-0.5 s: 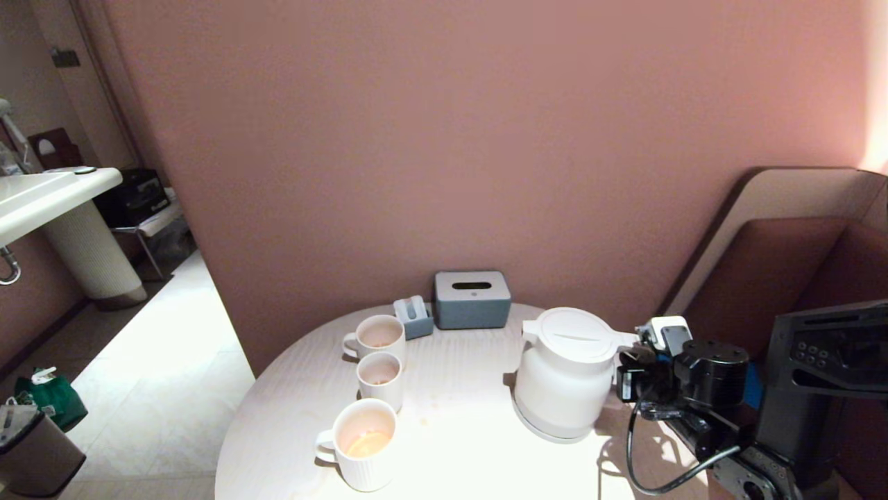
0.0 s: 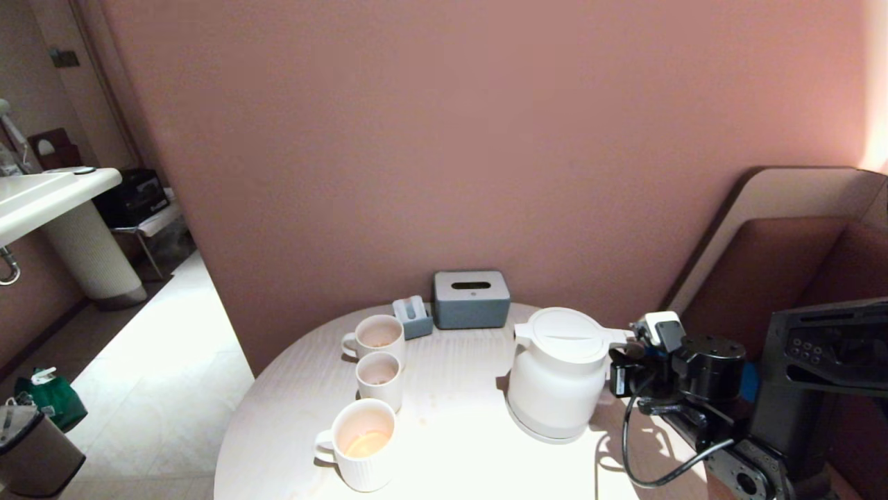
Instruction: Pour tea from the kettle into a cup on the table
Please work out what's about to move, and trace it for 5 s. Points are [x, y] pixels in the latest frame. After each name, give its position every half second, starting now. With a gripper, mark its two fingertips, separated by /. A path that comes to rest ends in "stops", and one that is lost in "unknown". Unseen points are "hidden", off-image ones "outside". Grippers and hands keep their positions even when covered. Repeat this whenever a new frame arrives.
robot's right gripper: [612, 351]/[620, 350] [616, 352]/[625, 351] [617, 352]/[625, 351] [608, 354]/[636, 351] [605, 362]/[652, 357] [618, 388]/[676, 380] [645, 401]/[714, 392] [712, 391]/[805, 387] [860, 426]/outside outside outside

